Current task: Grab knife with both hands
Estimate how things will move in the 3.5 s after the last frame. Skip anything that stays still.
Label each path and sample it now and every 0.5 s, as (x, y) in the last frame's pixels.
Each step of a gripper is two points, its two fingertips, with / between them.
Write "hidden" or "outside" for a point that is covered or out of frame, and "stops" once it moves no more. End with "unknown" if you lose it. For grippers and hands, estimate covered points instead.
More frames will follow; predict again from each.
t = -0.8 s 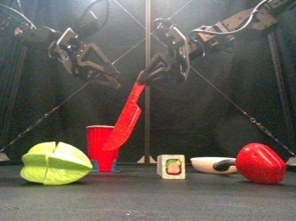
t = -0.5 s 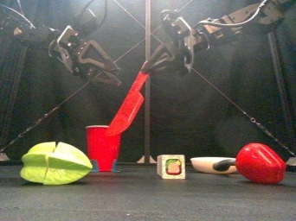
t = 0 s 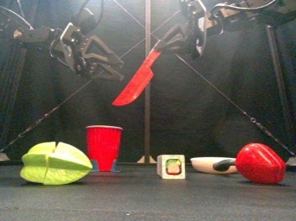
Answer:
red plastic knife: (139, 80) (148, 68) (149, 68) (149, 68) (153, 74) (154, 88) (155, 101) (156, 109)
robot's left gripper: (121, 74)/(120, 62) (129, 84)/(130, 73) (132, 85)/(133, 78) (136, 90)/(136, 84) (134, 88)/(134, 87) (129, 92)/(129, 92) (127, 98)/(127, 98) (127, 105)/(127, 105)
robot's right gripper: (160, 45)/(160, 47) (171, 35)/(171, 36) (172, 34)/(172, 36) (172, 34)/(172, 36) (178, 45)/(178, 47) (189, 79)/(189, 80) (189, 105)/(189, 106) (192, 109)/(192, 109)

